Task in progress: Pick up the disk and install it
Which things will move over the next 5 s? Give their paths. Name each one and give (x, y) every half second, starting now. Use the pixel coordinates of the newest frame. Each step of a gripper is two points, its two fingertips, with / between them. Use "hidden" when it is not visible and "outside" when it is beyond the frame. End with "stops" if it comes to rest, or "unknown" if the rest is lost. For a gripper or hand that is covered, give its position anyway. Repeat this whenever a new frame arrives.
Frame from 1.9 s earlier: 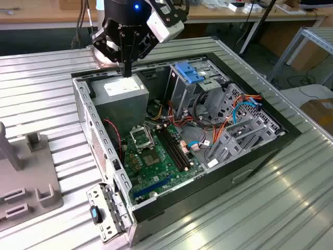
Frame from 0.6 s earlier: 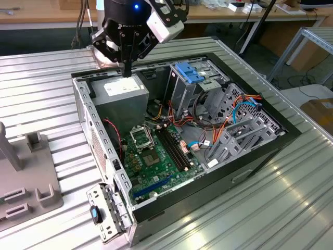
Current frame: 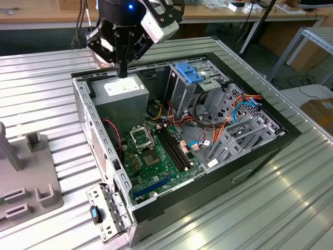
gripper: (121, 76)/(121, 76) (116, 77)/(116, 77) (113, 77)/(113, 77) (110, 78)/(110, 78) (106, 78)/(106, 78) (97, 80)/(96, 80) (92, 81)/(92, 81) (85, 82)/(85, 82) (81, 83)/(80, 83) (74, 84)/(74, 84) (65, 86)/(65, 86)

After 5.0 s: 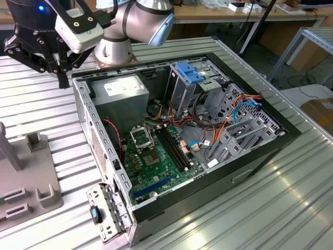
gripper: (65, 86)/(65, 86) (56, 87)/(56, 87) (42, 90)/(42, 90) (34, 91)/(34, 91) (26, 93)/(26, 93) (18, 94)/(18, 94) (9, 96)/(9, 96) outside outside outside outside

